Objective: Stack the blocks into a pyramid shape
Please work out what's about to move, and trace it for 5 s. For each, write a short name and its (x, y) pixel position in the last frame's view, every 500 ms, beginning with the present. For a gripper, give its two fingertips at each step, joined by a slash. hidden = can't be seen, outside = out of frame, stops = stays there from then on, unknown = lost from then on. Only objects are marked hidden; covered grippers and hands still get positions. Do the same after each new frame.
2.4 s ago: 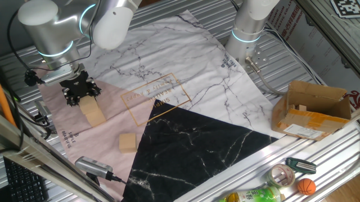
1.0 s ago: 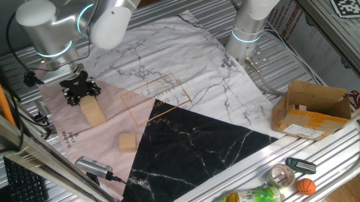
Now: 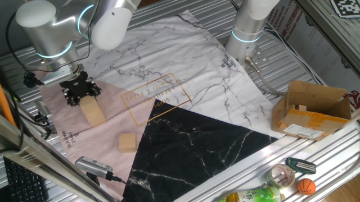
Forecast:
gripper: (96, 101)/(82, 107) (96, 101)/(82, 107) (96, 101)/(82, 107) (96, 101)/(82, 108) (98, 99)/(79, 108) (97, 98)/(78, 107) (97, 97)/(78, 105) (97, 95)/(78, 103) (101, 102)/(82, 105) (108, 119)/(93, 118) (108, 129)/(106, 128)

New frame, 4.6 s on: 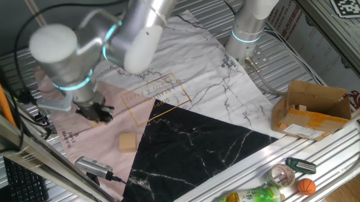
gripper: (108, 122)/(97, 121) (108, 129)/(107, 129) (109, 130)/(109, 130) (109, 131)/(109, 131) (111, 129)/(111, 129) (115, 132)/(115, 132) (118, 130)/(118, 130) stops

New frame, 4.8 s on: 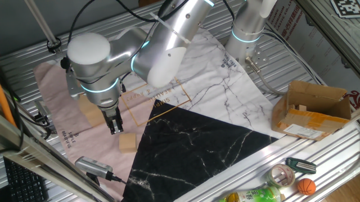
gripper: (117, 130)/(117, 130) (118, 130)/(118, 130) (117, 130)/(117, 130) (118, 130)/(118, 130) (118, 136)/(118, 136) (121, 139)/(121, 139) (127, 137)/(127, 137) (127, 138)/(127, 138) (126, 138)/(126, 138) (127, 138)/(127, 137) (128, 142)/(126, 134)

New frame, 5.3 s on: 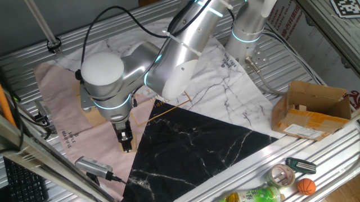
wooden cube block: (128, 143) (128, 143) (128, 143) (128, 143) (128, 143) (128, 143) (128, 143) (128, 143) (126, 144) (122, 140) (119, 136)
gripper: (128, 146)/(125, 131) (128, 149)/(124, 126) (129, 150)/(125, 128) (129, 151)/(125, 129) (130, 153)/(126, 131) (130, 153)/(126, 131) (130, 152)/(127, 134) (130, 150)/(127, 136) (128, 150)/(126, 137) (123, 148)/(121, 134) (119, 140)/(115, 127)

